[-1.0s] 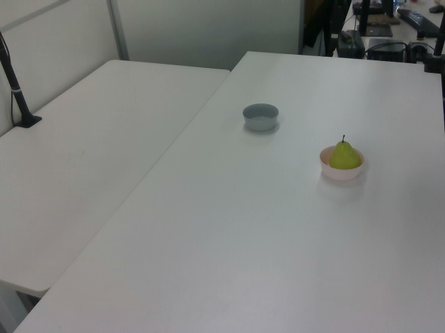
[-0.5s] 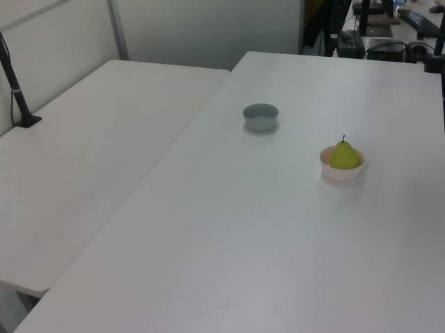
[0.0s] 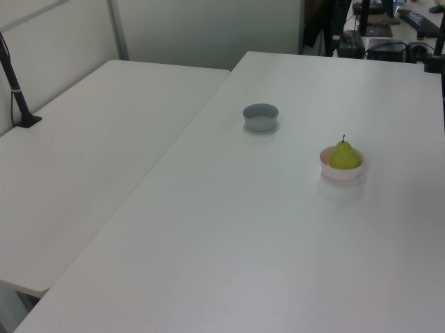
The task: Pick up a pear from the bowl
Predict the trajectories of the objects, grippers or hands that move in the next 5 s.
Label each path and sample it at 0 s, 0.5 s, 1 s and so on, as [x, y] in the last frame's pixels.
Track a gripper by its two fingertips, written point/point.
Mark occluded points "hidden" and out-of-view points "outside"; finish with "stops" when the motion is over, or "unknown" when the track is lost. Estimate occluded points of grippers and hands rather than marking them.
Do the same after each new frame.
green pear: [345, 155] [345, 155] [345, 155] [345, 155] [345, 155] [344, 156] [344, 143] [346, 90] [348, 53] [342, 44] [331, 57]
gripper: [336, 37]/[334, 49] [340, 54]/[353, 66] [347, 81]/[360, 90] [344, 117]/[352, 130] [344, 137]/[351, 151] [341, 149]/[343, 157] [341, 141]/[344, 150] [344, 78]/[345, 85] [349, 41]/[349, 47] [339, 35]/[340, 41] [332, 49]/[331, 55]

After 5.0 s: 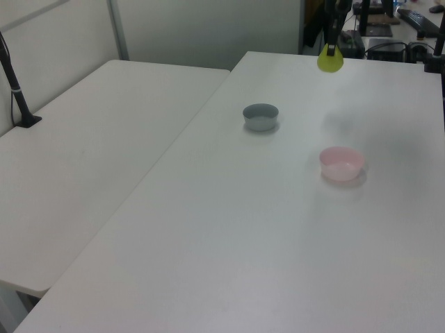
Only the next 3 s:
green pear: [330, 59] [327, 86] [327, 95] stops
gripper: [331, 51]/[330, 57] [329, 79]/[326, 85] [329, 88]/[326, 94] [330, 69]/[323, 80] [338, 44]/[329, 55] [352, 22]/[342, 32] [353, 25]/[344, 34]

